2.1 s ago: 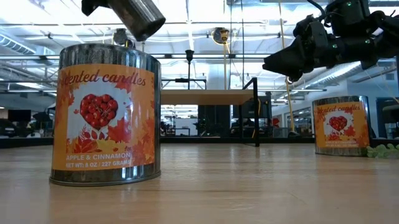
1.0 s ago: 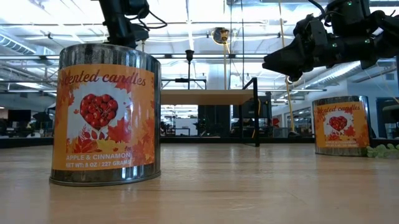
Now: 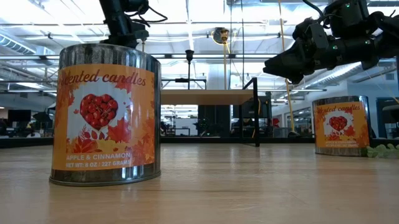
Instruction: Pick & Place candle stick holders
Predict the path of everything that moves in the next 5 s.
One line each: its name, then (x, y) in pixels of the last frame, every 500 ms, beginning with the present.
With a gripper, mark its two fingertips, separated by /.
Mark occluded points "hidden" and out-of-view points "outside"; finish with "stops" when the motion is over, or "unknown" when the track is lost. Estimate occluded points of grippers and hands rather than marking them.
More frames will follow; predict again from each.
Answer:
candle tin with orange label: (107, 114) (107, 114) (107, 114) (107, 114) (105, 114) (104, 114) (100, 114) (99, 105) (125, 91) (157, 76) (182, 66)
robot's left gripper: (132, 66)/(133, 66) (136, 42)/(137, 41) (136, 13)/(135, 12) (131, 34)/(129, 30) (139, 98)/(132, 89) (133, 59)/(123, 40) (124, 97)/(116, 85) (130, 101)/(127, 96) (167, 84)/(167, 83) (191, 38)/(191, 38) (179, 55)/(179, 55)
robot's right gripper: (264, 62)/(264, 68) (265, 62)/(264, 68) (266, 58)/(264, 65) (267, 56)/(264, 63) (269, 64)/(266, 71) (271, 70)/(269, 76) (273, 68)/(270, 75) stops

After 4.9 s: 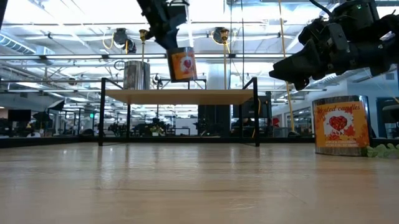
candle tin with orange label: (182, 65) (182, 69) (182, 73) stops
candle tin with orange label: (342, 126) (342, 126) (342, 126) (342, 126) (342, 126) (342, 126) (342, 126) (342, 126) (323, 112) (290, 89) (257, 66)
robot's left gripper: (178, 54)/(178, 54) (178, 64)/(178, 64) (177, 67)/(178, 66) (184, 60)/(187, 59) (180, 9)/(180, 8) outside (146, 54)/(147, 54) (150, 73)/(150, 72) (150, 72)/(151, 72) (151, 71)/(151, 71) (155, 68)/(156, 68)
robot's right gripper: (272, 65)/(269, 72) (272, 65)/(269, 72) (272, 65)/(269, 71) (272, 65)/(269, 71) (273, 64)/(269, 71) (283, 64)/(276, 72) (314, 79)/(308, 85) (321, 100)/(317, 103) (330, 112)/(327, 113) (320, 103)/(320, 103) (260, 59)/(259, 59)

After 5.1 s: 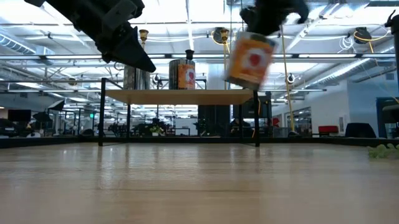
candle tin with orange label: (251, 61) (243, 65) (236, 70) (231, 74) stops
robot's left gripper: (155, 68)/(156, 68) (155, 68)/(155, 67) (156, 67)/(156, 66) (155, 67)/(156, 67) (155, 67)/(156, 67) (151, 37)/(152, 37) (118, 10)/(118, 9) (100, 26)/(100, 25) (93, 41)/(93, 40) (93, 46)/(92, 46) (101, 50)/(100, 49)
robot's right gripper: (240, 50)/(240, 50) (224, 49)/(224, 49) (228, 68)/(228, 68) (229, 70)/(229, 70) (230, 62)/(230, 61) (240, 23)/(241, 24) (272, 13)/(270, 15) (302, 29)/(300, 31) (314, 35)/(311, 37) (325, 20)/(321, 22) (320, 38)/(316, 40)

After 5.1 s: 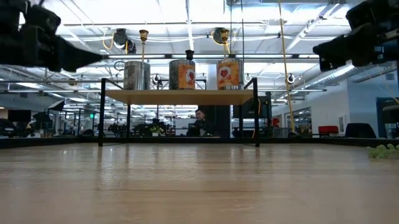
robot's right gripper: (319, 43)/(316, 45) (318, 54)/(315, 56) (318, 58)/(315, 60) stops

